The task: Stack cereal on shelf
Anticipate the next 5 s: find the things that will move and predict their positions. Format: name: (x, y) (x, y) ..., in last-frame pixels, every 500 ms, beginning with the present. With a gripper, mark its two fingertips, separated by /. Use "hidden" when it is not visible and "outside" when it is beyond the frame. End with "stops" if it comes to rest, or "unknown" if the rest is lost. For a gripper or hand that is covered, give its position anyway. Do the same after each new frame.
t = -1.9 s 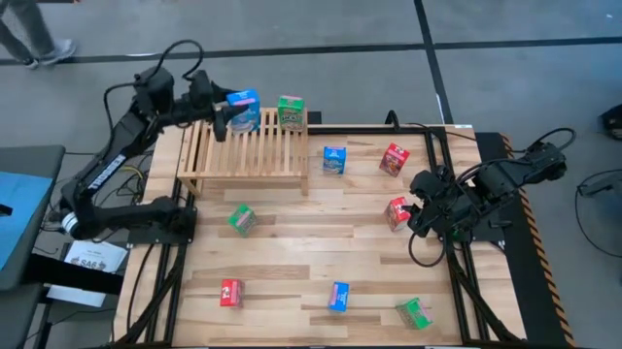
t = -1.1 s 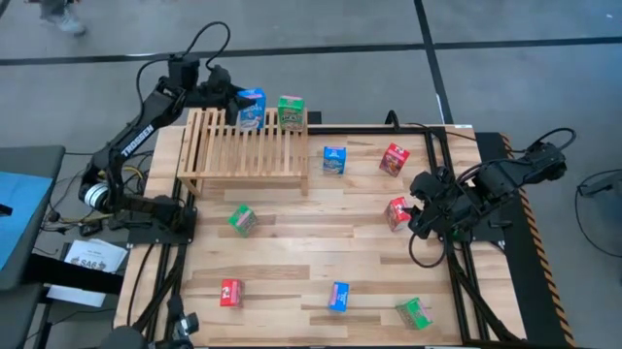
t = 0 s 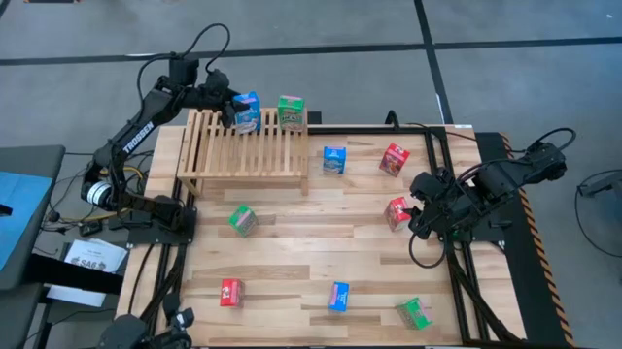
robot's left gripper: (244, 97)/(249, 106) (239, 93)/(247, 104) (229, 87)/(237, 99) (235, 127)/(240, 140) (246, 131)/(254, 142) (249, 129)/(259, 139) (245, 127)/(256, 136) (246, 129)/(257, 138) (245, 133)/(254, 144) (255, 159)/(257, 174) (259, 175)/(259, 191)

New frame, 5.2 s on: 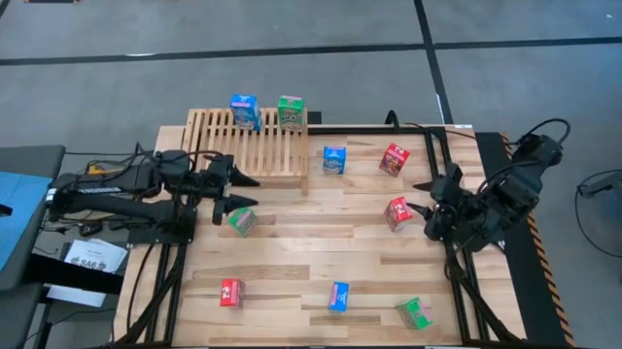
robot's left gripper: (260, 184)/(258, 201) (259, 183)/(259, 200) (258, 188)/(258, 204) (257, 211)/(260, 225) (251, 229)/(254, 241) (257, 240)/(257, 255) (244, 241)/(251, 256) (237, 236)/(246, 250) (240, 236)/(249, 251) (241, 241)/(252, 255) (241, 246)/(254, 256)
robot's right gripper: (406, 202)/(414, 184) (405, 203)/(412, 186) (401, 206)/(408, 191) (400, 207)/(407, 192) (400, 211)/(406, 196) (401, 219)/(406, 204) stops

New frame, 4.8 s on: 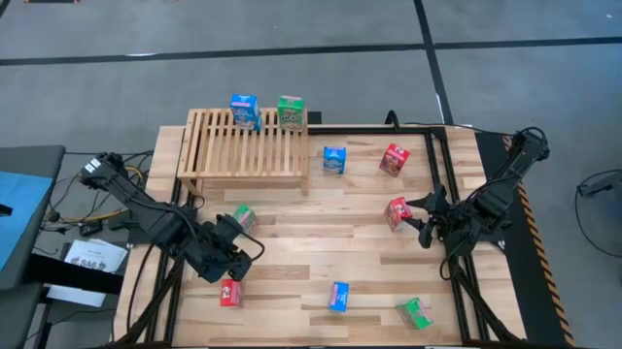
robot's left gripper: (240, 248)/(252, 259) (240, 247)/(254, 255) (231, 263)/(247, 269) (225, 275)/(242, 279) (225, 281)/(242, 285) (222, 282)/(240, 286) (225, 283)/(243, 287) (225, 281)/(242, 287) (226, 281)/(239, 286) (232, 274)/(243, 281) (221, 242)/(233, 249)

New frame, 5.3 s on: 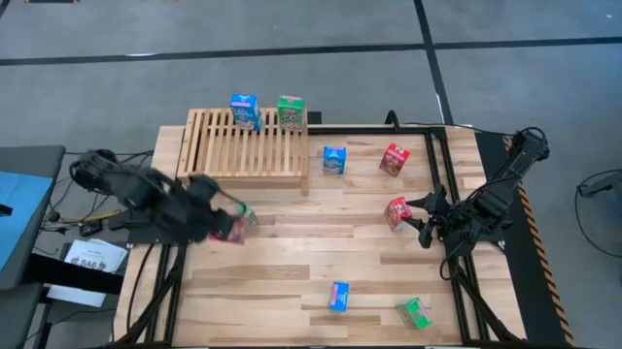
red cereal box: (228, 229) (221, 178) (213, 163) (206, 148) (205, 141) (206, 136) stops
robot's left gripper: (218, 212)/(230, 218) (207, 163)/(218, 169) (198, 138)/(211, 144) (195, 134)/(208, 139) (194, 126)/(207, 131) (197, 124)/(209, 129) (190, 116)/(210, 125) (196, 124)/(216, 132) (214, 123)/(233, 133) (219, 123)/(238, 133) (212, 125)/(231, 135)

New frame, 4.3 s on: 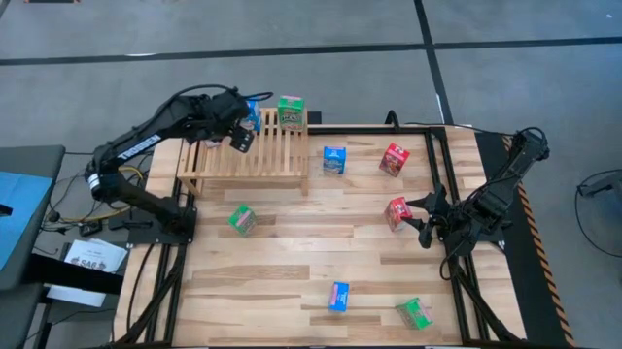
robot's left gripper: (219, 123)/(238, 133) (214, 124)/(234, 134) (205, 125)/(225, 136) (201, 125)/(220, 136) (199, 125)/(218, 136) (200, 128)/(219, 138) (207, 135)/(226, 146) (194, 147)/(213, 157) (201, 140)/(220, 149) (195, 135)/(215, 144) (190, 134)/(210, 143)

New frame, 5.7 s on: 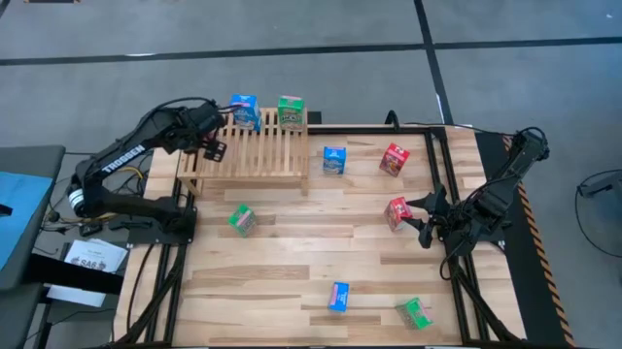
robot's left gripper: (188, 140)/(208, 148) (183, 141)/(204, 146) (189, 140)/(200, 141) (196, 143)/(205, 143) (197, 140)/(206, 141) (199, 136)/(208, 136) (197, 131)/(206, 131) (199, 133)/(208, 133) (195, 131)/(204, 131) stops

